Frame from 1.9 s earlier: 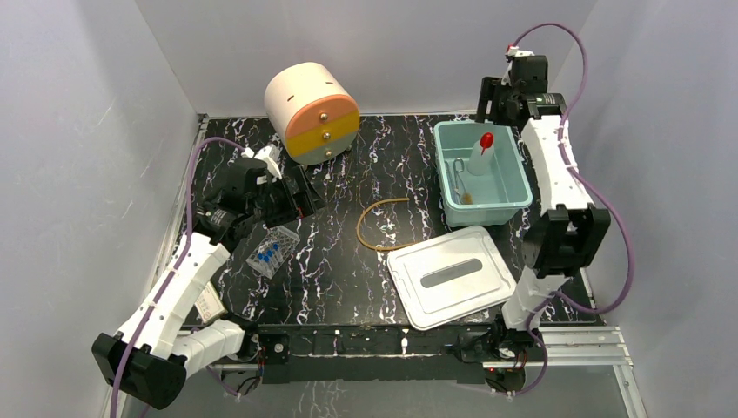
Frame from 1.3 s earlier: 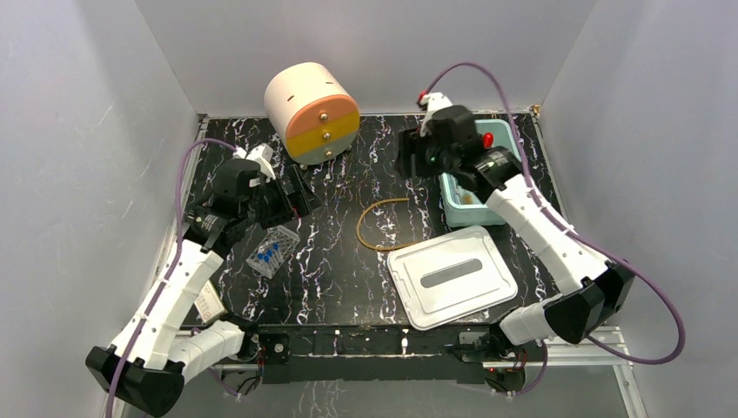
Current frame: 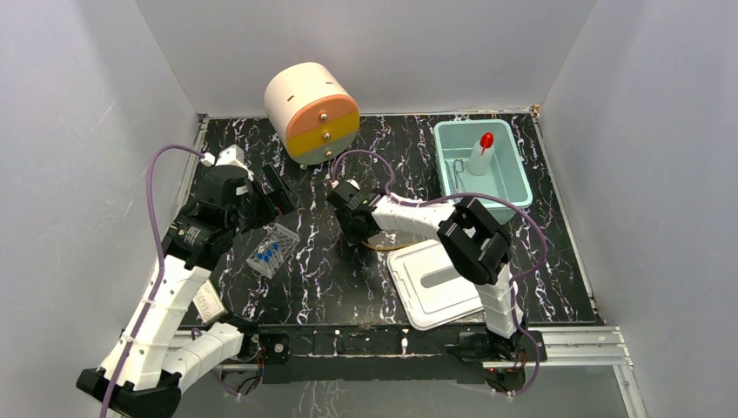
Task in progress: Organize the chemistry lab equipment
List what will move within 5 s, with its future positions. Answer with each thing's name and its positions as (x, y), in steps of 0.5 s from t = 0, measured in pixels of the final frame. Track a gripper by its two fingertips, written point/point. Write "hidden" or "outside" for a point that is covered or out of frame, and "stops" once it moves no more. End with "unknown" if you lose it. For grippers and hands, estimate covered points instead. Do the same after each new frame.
tan rubber tubing: (377, 225) (378, 224) (373, 207) (377, 188) hidden hidden (474, 180) stops
robot's left gripper: (265, 212)/(297, 196) (264, 212)/(297, 196) (268, 218)/(300, 202) (279, 217)/(309, 202) (285, 217)/(314, 202) (285, 218)/(315, 204) (285, 218)/(315, 204) (285, 219)/(315, 204) (286, 220)/(316, 207) (313, 232)/(340, 223) (356, 262)/(379, 264)
robot's right gripper: (354, 241)/(365, 237) (359, 237)/(359, 237) (357, 193)/(357, 193) (373, 149)/(373, 149) (452, 93)/(452, 93) (475, 122)/(475, 122) (467, 147)/(467, 147) (459, 168)/(459, 168) (454, 165)/(460, 166) (456, 155)/(468, 156) (452, 175)/(465, 177)

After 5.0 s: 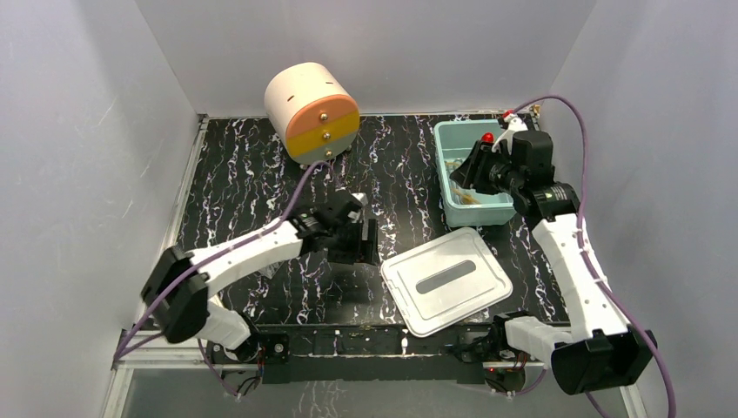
white bin lid: (446, 281) (446, 281) (445, 279) (428, 275) (397, 260) (383, 253) (385, 251) (385, 249) (375, 247) (370, 243) (366, 239)
robot's left gripper: (352, 261)/(377, 262) (376, 260)/(391, 266) (382, 262)/(387, 265) (356, 270)/(361, 273) (323, 266)/(328, 266) (323, 270)/(337, 270) (340, 248)/(350, 250) (342, 246)/(349, 247) (332, 251)/(337, 251) (329, 251)/(334, 250) (326, 250)/(332, 249)
robot's right gripper: (452, 174)/(465, 177) (451, 179)/(464, 182) (450, 180)/(463, 183) (449, 180)/(463, 183) (446, 182)/(459, 185) (408, 207)/(422, 206) (413, 210)/(427, 211) (417, 223)/(431, 224) (414, 229)/(429, 230) (397, 246)/(421, 249) (388, 248)/(403, 253)

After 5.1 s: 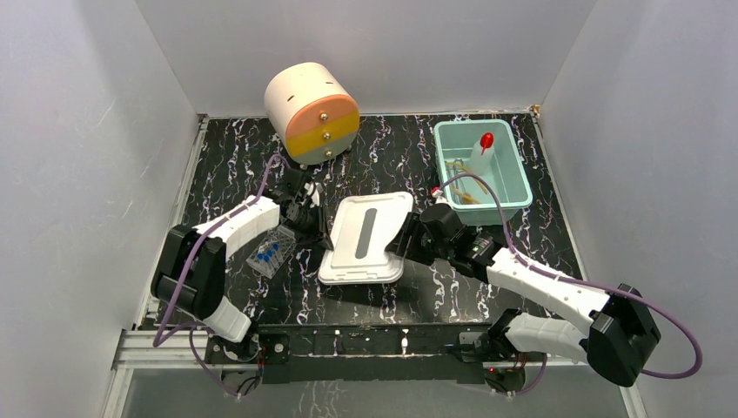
white bin lid: (366, 238) (359, 231) (395, 178) (446, 149) (478, 145) (483, 151) (486, 152) (488, 156) (490, 160) stops
robot's left gripper: (326, 250)/(332, 249) (326, 247)/(334, 244) (319, 230)/(338, 222) stops
robot's right gripper: (387, 248)/(402, 253) (379, 238)/(382, 239) (417, 170)/(419, 171) (476, 151)/(477, 153) (512, 152)/(512, 154) (520, 156)/(519, 159) (524, 150)/(523, 155) (525, 155)/(526, 160) (530, 163)/(535, 170) (531, 163)/(543, 173) (530, 171)/(542, 180)

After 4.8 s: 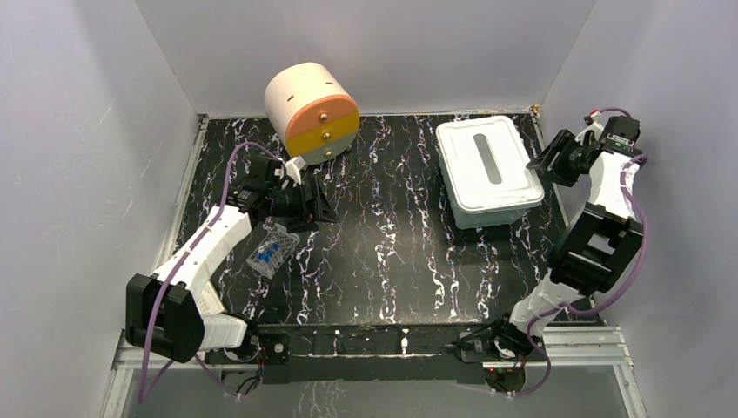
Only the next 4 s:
white bin lid: (489, 162) (491, 164) (490, 164) (479, 160) (473, 158) stops
teal plastic bin: (488, 174) (490, 175) (489, 174) (478, 171) (472, 170) stops
robot's left gripper: (318, 228)/(338, 220) (318, 230)/(338, 222) (318, 229)/(338, 221) (318, 229)/(338, 221) (317, 227)/(337, 220) (313, 224)/(333, 216) (294, 202)/(318, 194) (240, 188)/(276, 177) (187, 189)/(228, 170)
robot's right gripper: (529, 165)/(543, 175) (533, 173)/(543, 180) (529, 174)/(540, 181) (508, 177)/(515, 181) (501, 152)/(519, 158) (471, 169)/(492, 173) (470, 173)/(492, 177) (494, 179)/(529, 188) (513, 185)/(551, 196)

